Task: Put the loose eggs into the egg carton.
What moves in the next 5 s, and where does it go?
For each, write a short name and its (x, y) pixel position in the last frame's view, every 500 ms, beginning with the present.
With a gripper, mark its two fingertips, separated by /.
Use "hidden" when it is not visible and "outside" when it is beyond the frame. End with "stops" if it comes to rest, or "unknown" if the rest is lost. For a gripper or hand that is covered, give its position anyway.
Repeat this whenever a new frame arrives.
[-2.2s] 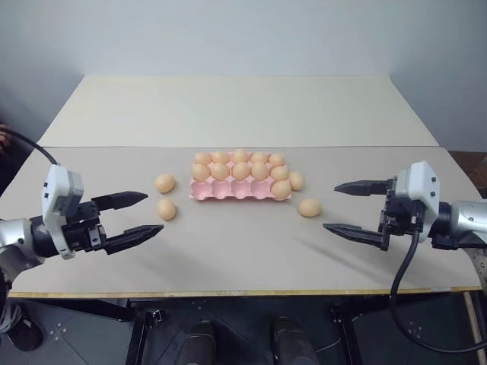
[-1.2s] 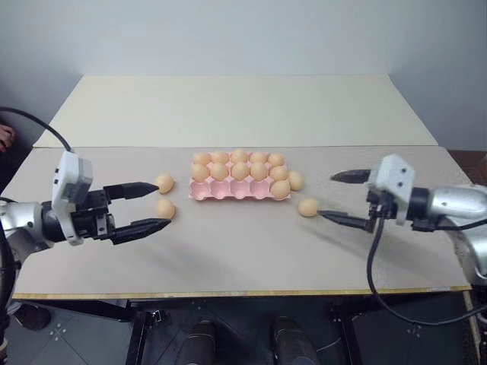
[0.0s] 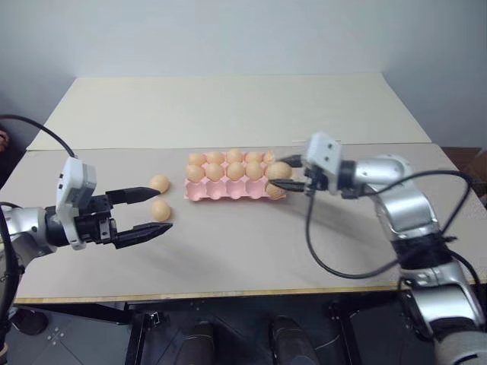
brown egg: (279, 172) (264, 179) (260, 183) (257, 188) (254, 187) (248, 188) (245, 189) (245, 189) (243, 189) (239, 189) (237, 189)
brown egg: hidden hidden hidden (292, 180) (288, 179) (282, 175) (279, 174) (280, 175) (278, 175) (274, 172) (273, 169)
pink egg carton: (235, 176) (237, 176) (237, 176) (237, 176) (233, 176) (228, 177) (224, 177) (224, 177) (222, 177) (219, 178) (216, 178)
left gripper: (161, 192)/(173, 224) (153, 191)/(167, 222) (145, 190)/(160, 220) (137, 189)/(154, 217) (145, 183)/(162, 213) (145, 182)/(163, 212) stops
right gripper: (275, 161)/(269, 182) (285, 169)/(276, 192) (311, 175)/(299, 204) (336, 182)/(323, 215) (308, 169)/(296, 192) (293, 169)/(282, 184) (291, 171)/(282, 187) (296, 175)/(289, 196) (292, 172)/(285, 191) (287, 169)/(280, 183) (284, 166)/(277, 177)

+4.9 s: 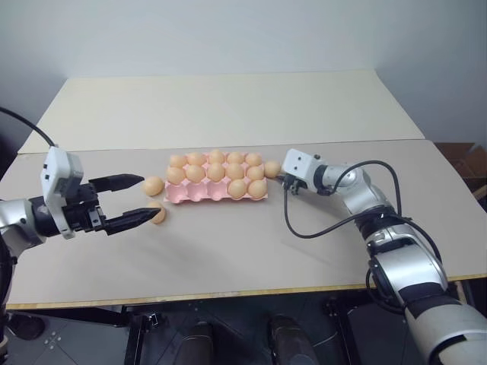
brown egg: (272, 170) (279, 167) (275, 169) (277, 170) (279, 172) (280, 155) (281, 138) (244, 146) (216, 178) (218, 186) (220, 186)
left gripper: (145, 179)/(161, 209) (145, 177)/(162, 208) (145, 177)/(162, 208) (145, 177)/(162, 208) (145, 176)/(162, 208) (144, 173)/(161, 205) (143, 169)/(160, 201) (137, 169)/(155, 199) (131, 176)/(149, 204) (128, 186)/(146, 213) (130, 205)/(151, 230)
right gripper: (282, 167)/(276, 177) (289, 166)/(282, 176) (286, 164)/(279, 180) (284, 162)/(274, 182) (282, 163)/(272, 182) (283, 148)/(273, 165) (284, 132)/(274, 148) (248, 140)/(239, 155) (222, 161)/(213, 182) (264, 158)/(252, 189) (331, 170)/(316, 203)

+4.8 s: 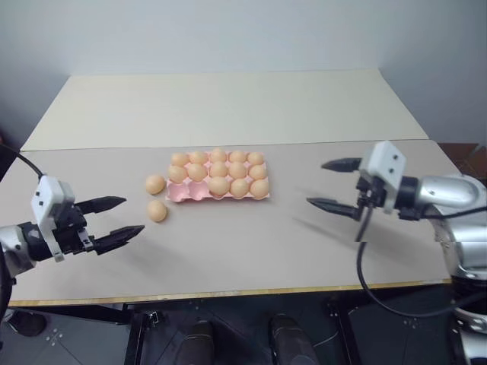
brown egg: (157, 211) (160, 210) (161, 208) (161, 207) (175, 184) (199, 175) (201, 184) (203, 188) stops
left gripper: (126, 199)/(145, 227) (136, 210)/(161, 229) (147, 203)/(174, 213) (152, 201)/(177, 206) (167, 177)/(191, 184) (178, 167)/(200, 181) (146, 173)/(169, 193) (125, 177)/(151, 197) (136, 174)/(162, 186) (151, 175)/(174, 184) (157, 174)/(177, 184)
right gripper: (320, 166)/(306, 199) (342, 173)/(326, 205) (342, 169)/(324, 202) (345, 164)/(324, 197) (348, 162)/(324, 195) (348, 164)/(324, 196) (347, 163)/(324, 195) (340, 165)/(320, 198) (336, 165)/(317, 200) (338, 164)/(318, 199) (341, 164)/(319, 199)

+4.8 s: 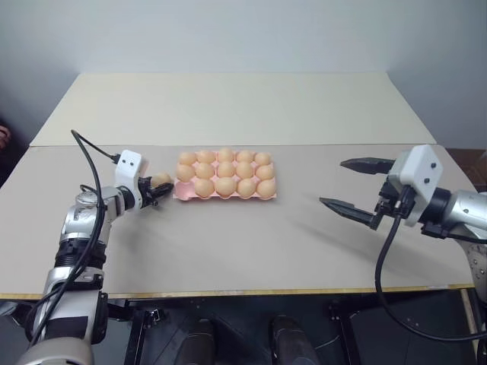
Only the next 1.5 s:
brown egg: (161, 182) (169, 185) (178, 188) (181, 189)
left gripper: (154, 176)/(174, 185) (162, 170)/(181, 184) (171, 163)/(189, 183) (161, 150)/(181, 170)

